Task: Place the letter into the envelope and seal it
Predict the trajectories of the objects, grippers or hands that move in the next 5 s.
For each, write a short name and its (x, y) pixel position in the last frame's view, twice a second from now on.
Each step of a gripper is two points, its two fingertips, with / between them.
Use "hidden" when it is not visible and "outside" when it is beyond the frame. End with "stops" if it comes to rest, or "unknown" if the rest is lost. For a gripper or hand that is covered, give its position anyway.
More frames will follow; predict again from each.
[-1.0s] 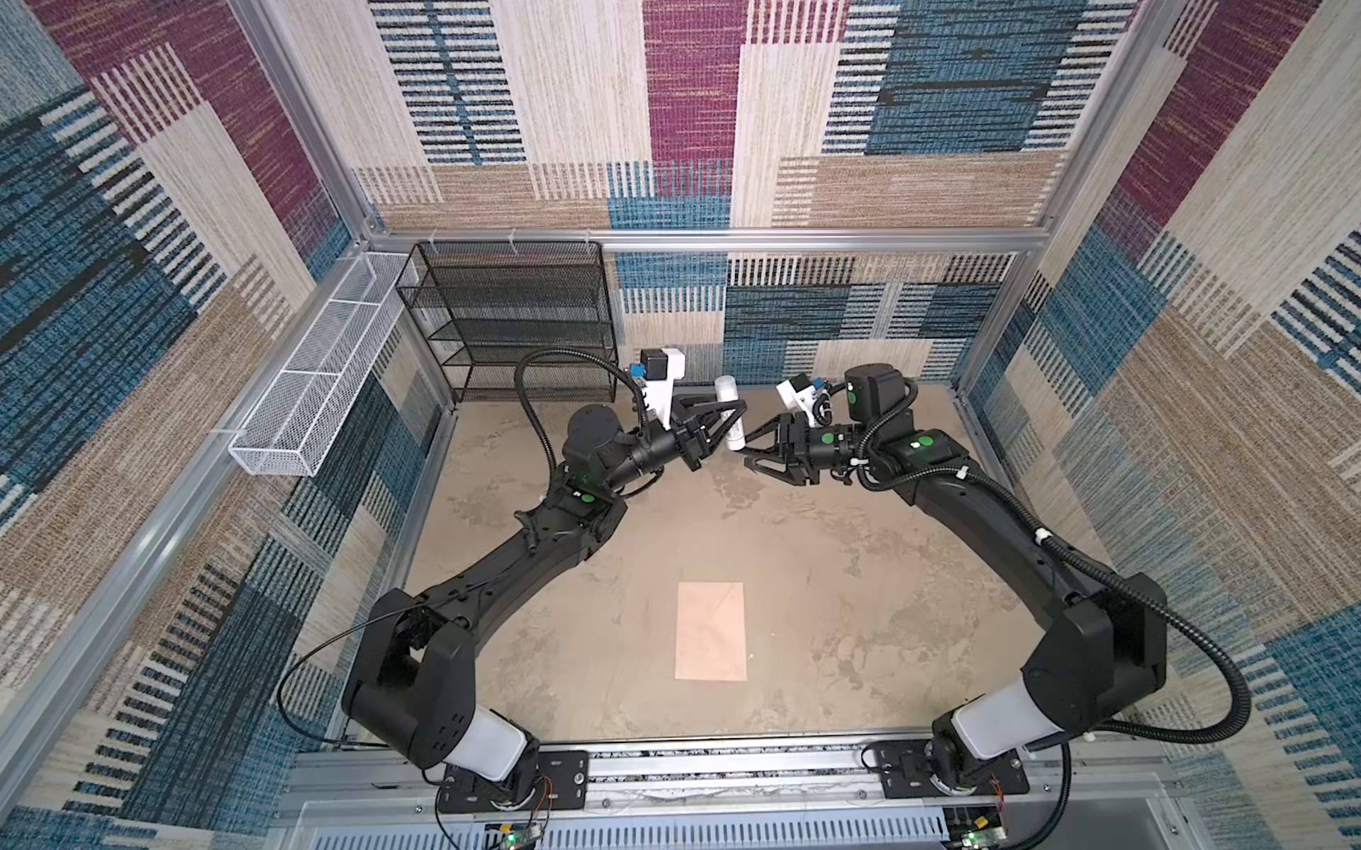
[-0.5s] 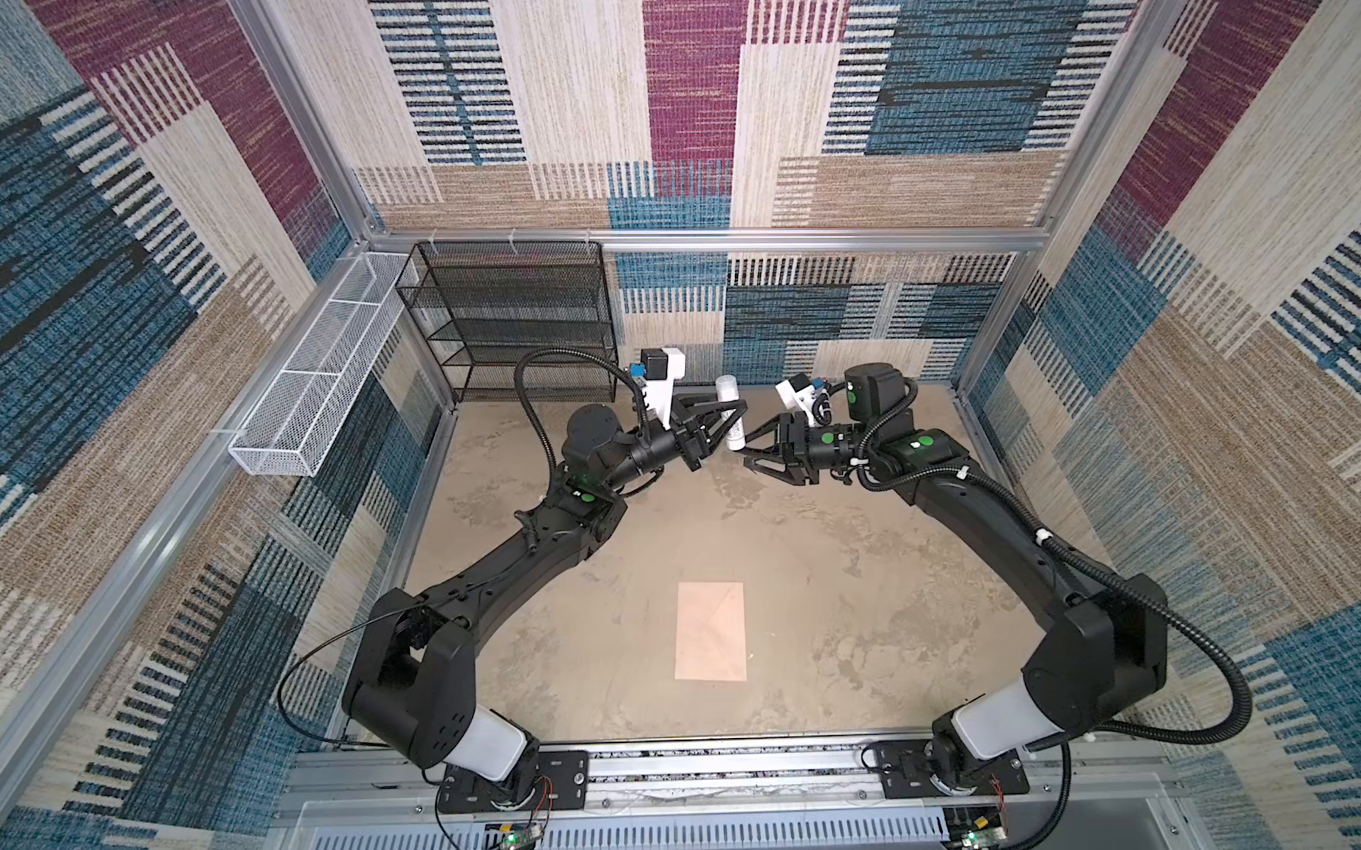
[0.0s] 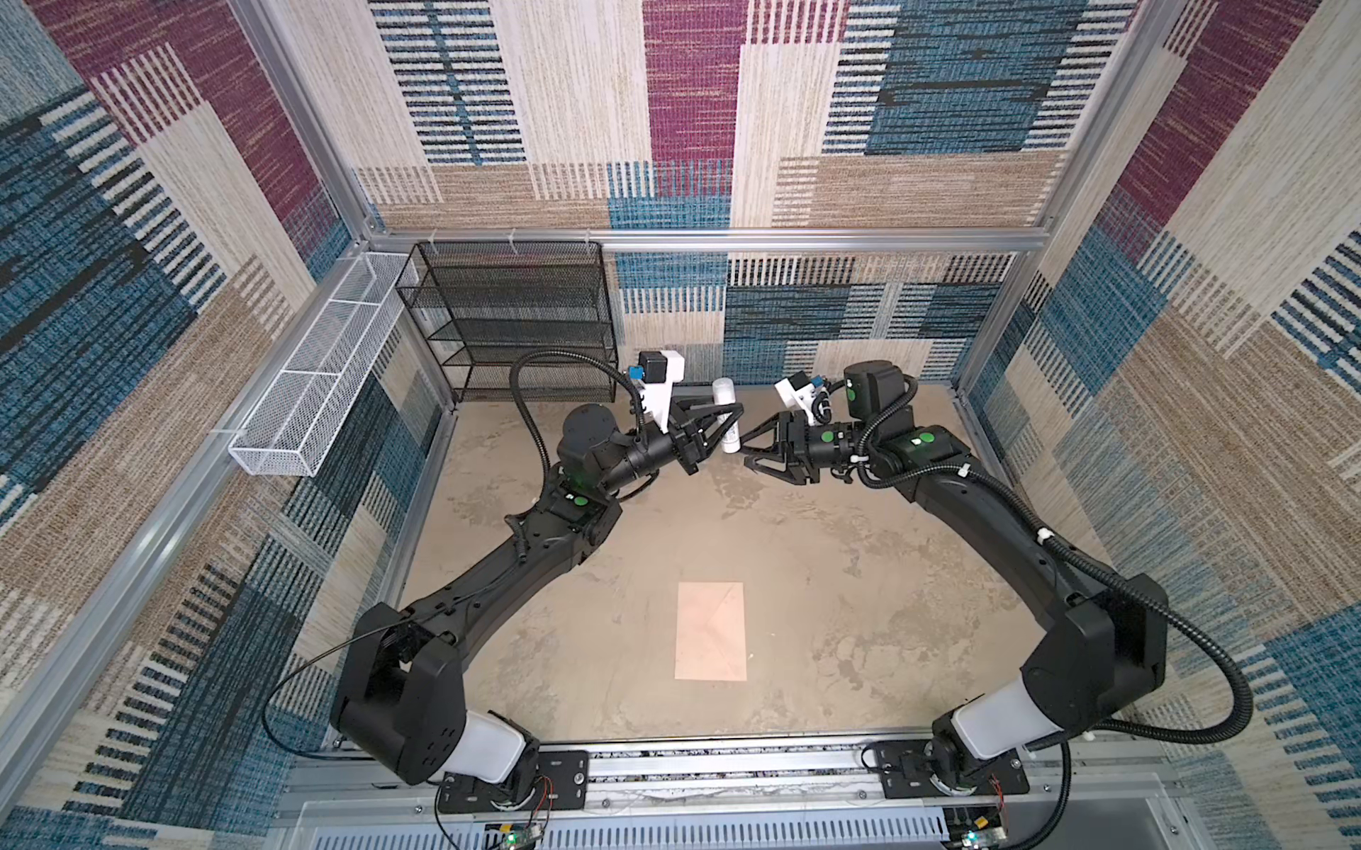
white glue stick: (727, 414) (681, 490) (648, 561) (636, 611) (635, 630) stops
robot's left gripper: (732, 401)/(740, 407) (687, 464)/(697, 471) (646, 556)/(658, 558) (636, 603)/(648, 604) (633, 626)/(646, 626) (636, 624)/(654, 624) (631, 625)/(659, 625) (629, 565)/(669, 567) (547, 509)/(593, 501) (489, 526)/(535, 509) (481, 542)/(527, 525)
robot's right gripper: (734, 446)/(745, 462) (737, 460)/(753, 472) (743, 483)/(762, 491) (744, 497)/(763, 504) (742, 499)/(761, 507) (742, 499)/(761, 506) (745, 496)/(765, 504) (761, 476)/(783, 483) (833, 489)/(878, 487) (872, 497)/(921, 500) (880, 497)/(935, 500)

